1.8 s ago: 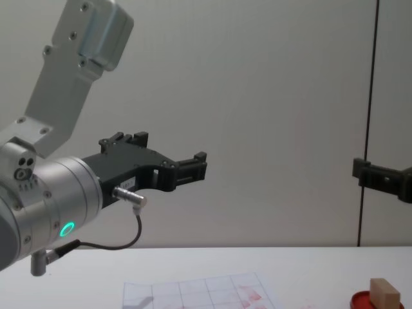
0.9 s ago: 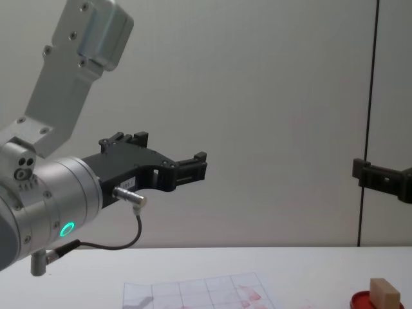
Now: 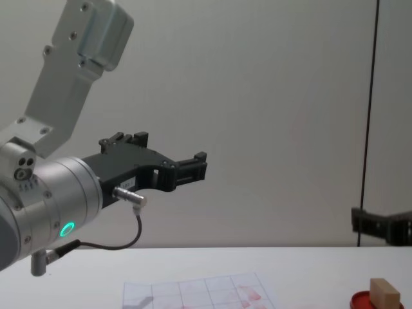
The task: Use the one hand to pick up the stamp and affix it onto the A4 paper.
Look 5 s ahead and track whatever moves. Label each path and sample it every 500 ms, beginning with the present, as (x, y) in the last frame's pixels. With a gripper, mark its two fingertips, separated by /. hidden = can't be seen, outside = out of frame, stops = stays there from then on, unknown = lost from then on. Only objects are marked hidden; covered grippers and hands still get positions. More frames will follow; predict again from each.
wooden block stamp: (384, 295) (384, 295) (384, 295) (384, 295) (386, 295) (392, 287) (392, 286) (389, 292) (385, 297) (378, 288) (369, 269)
right gripper: (356, 218)/(411, 219) (356, 250)/(409, 248) (357, 269)/(410, 267) (361, 285)/(409, 284) (374, 289)/(401, 288) (384, 282)/(403, 280) (386, 280)/(404, 279) (383, 287)/(401, 286) (380, 293)/(398, 293) (373, 285)/(391, 284) (365, 266)/(381, 264)

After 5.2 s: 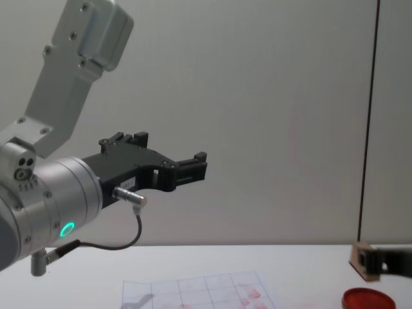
wooden block stamp: (365, 262) (327, 278) (288, 293) (275, 306) hidden hidden hidden (279, 298) (317, 251) (384, 243) (394, 266)
right gripper: (361, 258)/(377, 256) (323, 275)/(341, 273) (285, 292)/(305, 289) (271, 307)/(291, 304) (268, 308)/(288, 308) (266, 308)/(286, 308) (265, 308)/(286, 308) (276, 298)/(297, 297) (314, 253)/(334, 248) (379, 243)/(400, 239) (391, 265)/(409, 261)

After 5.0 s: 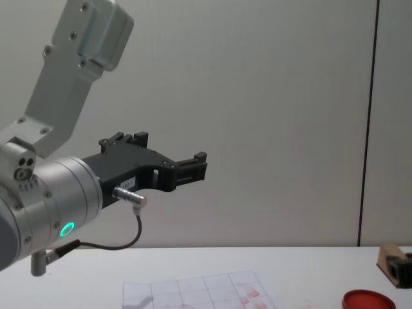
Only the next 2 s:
wooden block stamp: (394, 266) (380, 278) (377, 292) stops
right gripper: (391, 265)/(409, 261) (377, 279)/(396, 276) (361, 278)/(403, 274) (363, 242)/(411, 240) (382, 199)/(411, 200)

